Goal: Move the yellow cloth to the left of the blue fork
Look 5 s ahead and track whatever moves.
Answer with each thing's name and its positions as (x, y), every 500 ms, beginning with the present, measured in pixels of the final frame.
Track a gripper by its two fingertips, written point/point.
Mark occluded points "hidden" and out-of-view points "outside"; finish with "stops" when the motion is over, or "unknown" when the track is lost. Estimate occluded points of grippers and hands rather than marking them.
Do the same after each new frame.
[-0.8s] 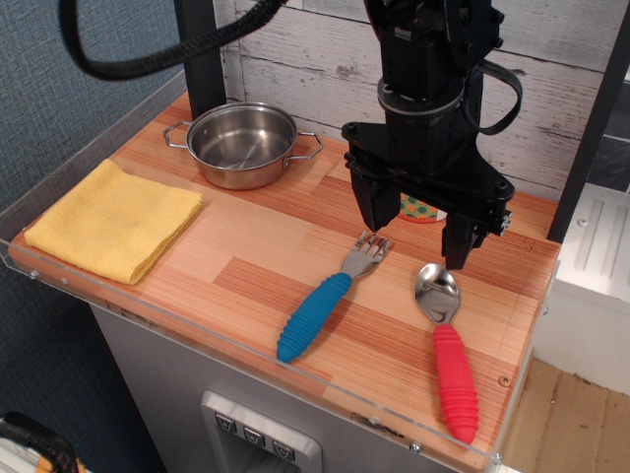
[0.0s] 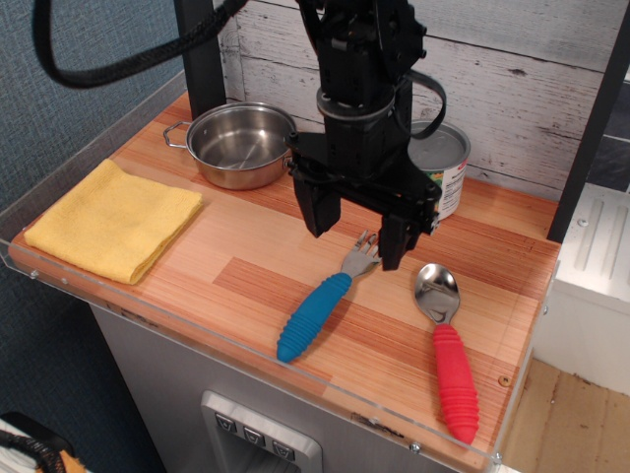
yellow cloth: (116, 219) (116, 219) (116, 219) (116, 219) (119, 221) (125, 226) (132, 231) (153, 238) (180, 245) (211, 250) (237, 256)
black robot gripper: (318, 236)/(390, 270) (201, 226)/(269, 250) (114, 216)/(175, 232) (82, 209)/(124, 218) (96, 215)/(110, 220) (110, 226)/(123, 231) (124, 237)/(135, 241) (145, 246)/(157, 249) (173, 251)/(184, 255) (203, 255)/(215, 259) (229, 262)/(241, 266)

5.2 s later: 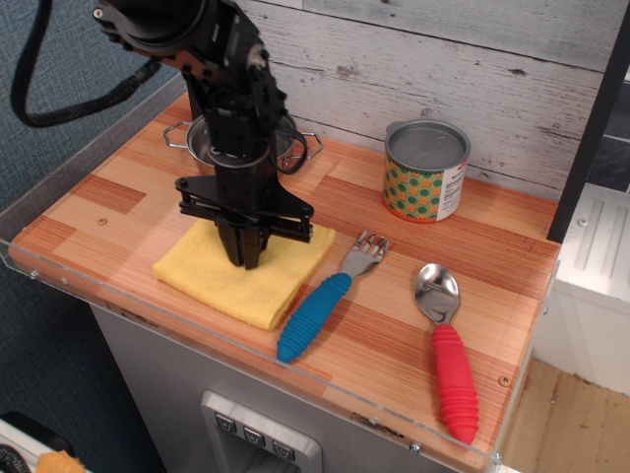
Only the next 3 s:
yellow cloth: (247, 259) (246, 269) (241, 276) (238, 281) stops
black robot gripper: (238, 265)/(250, 269) (237, 275)/(249, 279) (231, 281)/(244, 285) (221, 262)/(250, 268) (210, 223)/(268, 236) (238, 173)/(307, 188) (291, 115)/(360, 131)

